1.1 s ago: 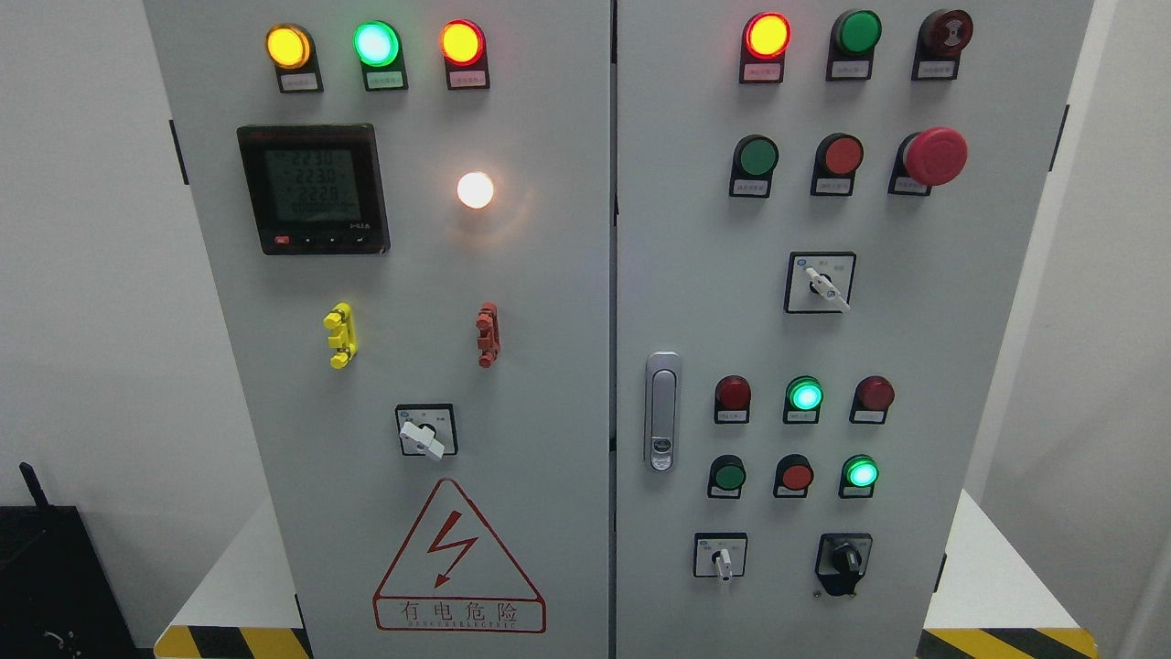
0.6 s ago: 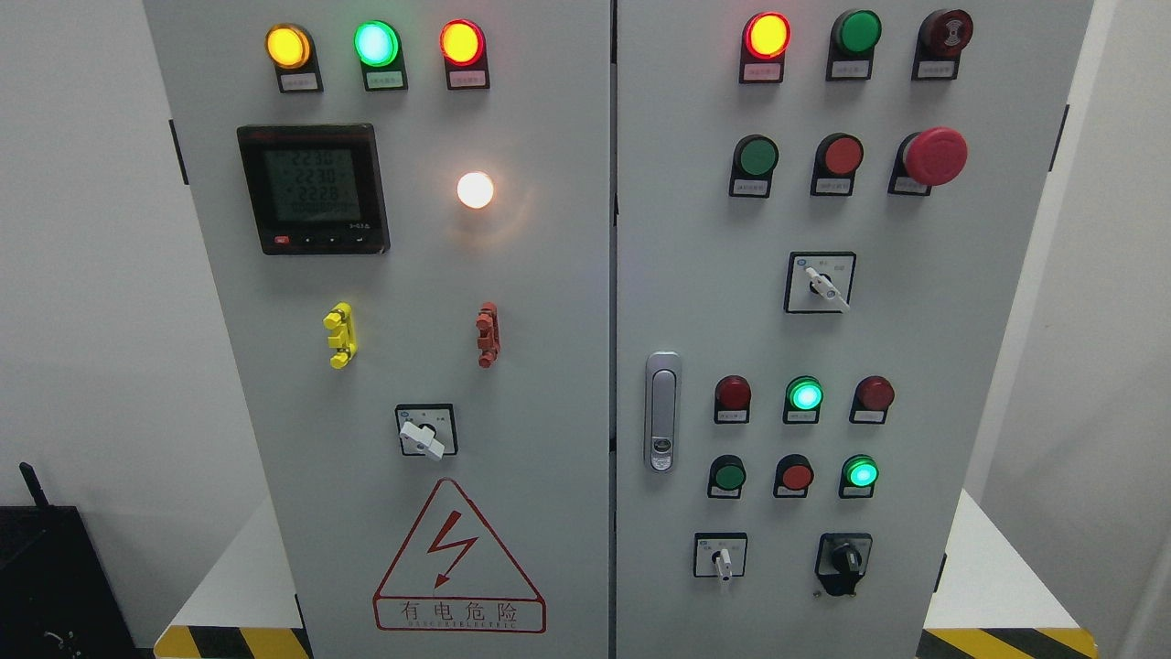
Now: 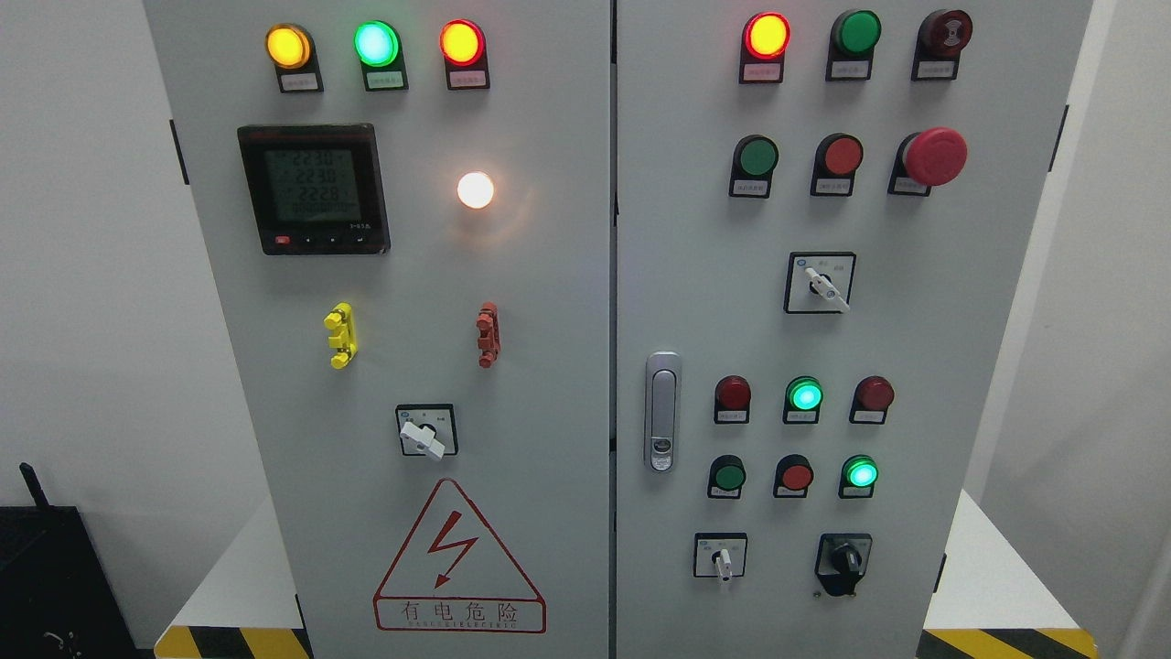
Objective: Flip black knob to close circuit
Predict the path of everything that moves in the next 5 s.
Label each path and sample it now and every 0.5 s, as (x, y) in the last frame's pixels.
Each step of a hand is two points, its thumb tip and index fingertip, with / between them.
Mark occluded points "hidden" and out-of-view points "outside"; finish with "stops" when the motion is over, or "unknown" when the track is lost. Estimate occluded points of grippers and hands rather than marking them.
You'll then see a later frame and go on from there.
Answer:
grey robot hand: outside outside outside outside outside (813, 641)/(890, 645) (815, 614)/(893, 637) (816, 603)/(894, 631) (818, 593)/(895, 626) (823, 591)/(899, 623) (828, 590)/(903, 621)

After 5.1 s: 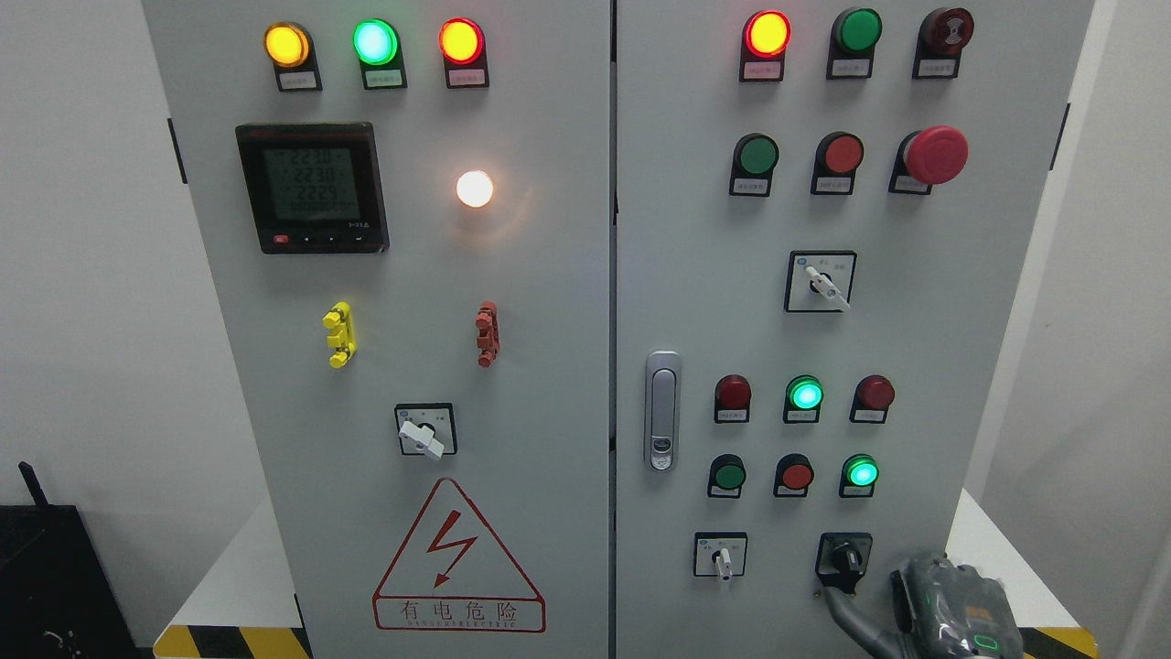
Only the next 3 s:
grey robot hand: (829, 589)/(904, 621) (846, 589)/(920, 623) (852, 591)/(924, 626) (842, 593)/(912, 629) (835, 599)/(898, 636) (843, 611)/(884, 646) (858, 641)/(910, 655)

